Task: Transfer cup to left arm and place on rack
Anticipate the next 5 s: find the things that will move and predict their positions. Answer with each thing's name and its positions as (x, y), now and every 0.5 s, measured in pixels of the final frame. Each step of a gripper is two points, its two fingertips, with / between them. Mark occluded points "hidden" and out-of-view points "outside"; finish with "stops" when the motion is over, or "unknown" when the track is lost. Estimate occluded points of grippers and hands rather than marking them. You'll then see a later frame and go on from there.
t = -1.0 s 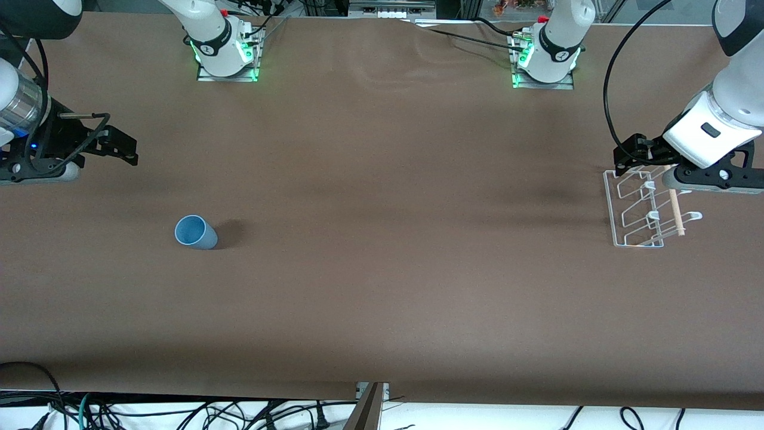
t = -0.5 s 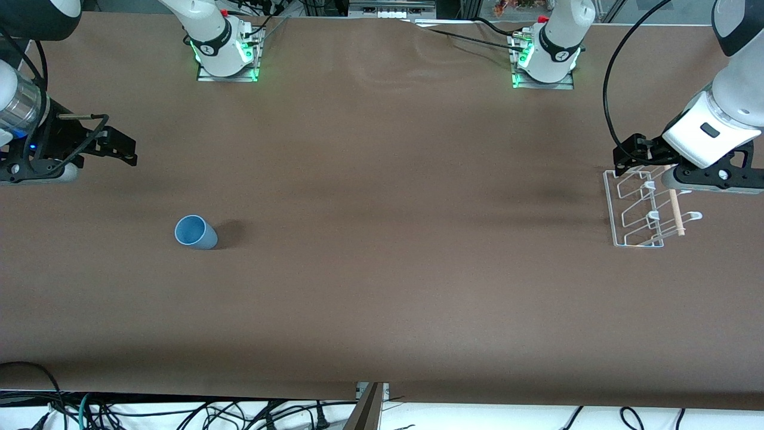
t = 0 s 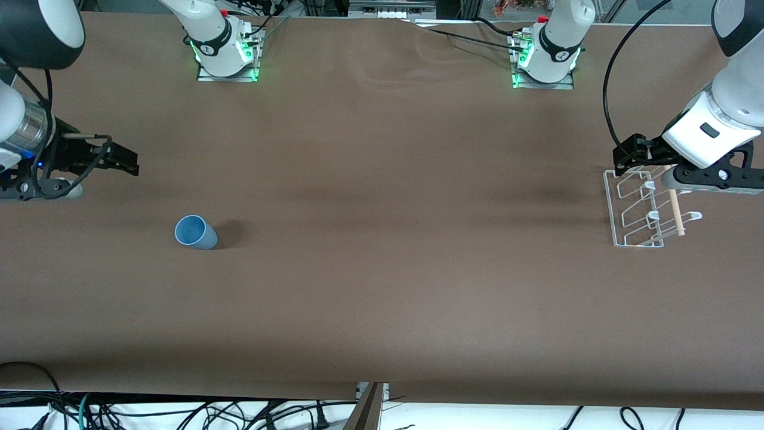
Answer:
blue plastic cup: (196, 232) (196, 232) (196, 232) (196, 232) (196, 232) (198, 233) (223, 243) (298, 233) (377, 225) (418, 217) (437, 210)
robot's left gripper: (618, 171)/(668, 175) (618, 171)/(668, 175) (619, 172)/(669, 175) (619, 172)/(669, 175) (624, 170)/(674, 173) (624, 170)/(675, 173) (623, 170)/(674, 173) (583, 181)/(626, 187) (527, 192)/(559, 213) (485, 185)/(506, 222) (457, 185)/(473, 228)
robot's right gripper: (88, 173)/(135, 172) (106, 208)/(146, 209) (139, 229)/(174, 229) (155, 229)/(188, 228) (164, 231)/(193, 230) (179, 233)/(183, 233) (203, 244)/(204, 244) (284, 232)/(286, 232) (361, 222)/(362, 223) (401, 212)/(402, 213) (420, 205)/(421, 206)

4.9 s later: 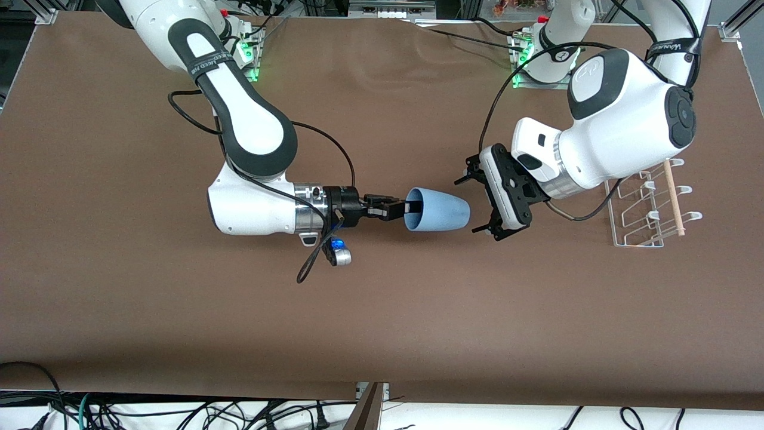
blue plastic cup: (437, 210) (438, 210) (439, 211) (448, 212) (492, 209) hidden hidden hidden hidden hidden hidden
robot's left gripper: (458, 184)/(474, 227) (443, 194)/(454, 237) (438, 199)/(444, 232) (448, 202)/(454, 235) (494, 197)/(499, 229) (568, 183)/(574, 213) (636, 152)/(651, 180) (669, 133)/(690, 154) (657, 128)/(677, 147) (652, 131)/(680, 154) (619, 143)/(659, 156)
robot's right gripper: (419, 206)/(420, 206) (421, 204)/(422, 205) (422, 205)/(423, 206) (403, 208)/(416, 216) (324, 220)/(338, 231) (235, 227)/(265, 229) (146, 222)/(187, 221) (75, 190)/(124, 192) (69, 177)/(119, 180) stops

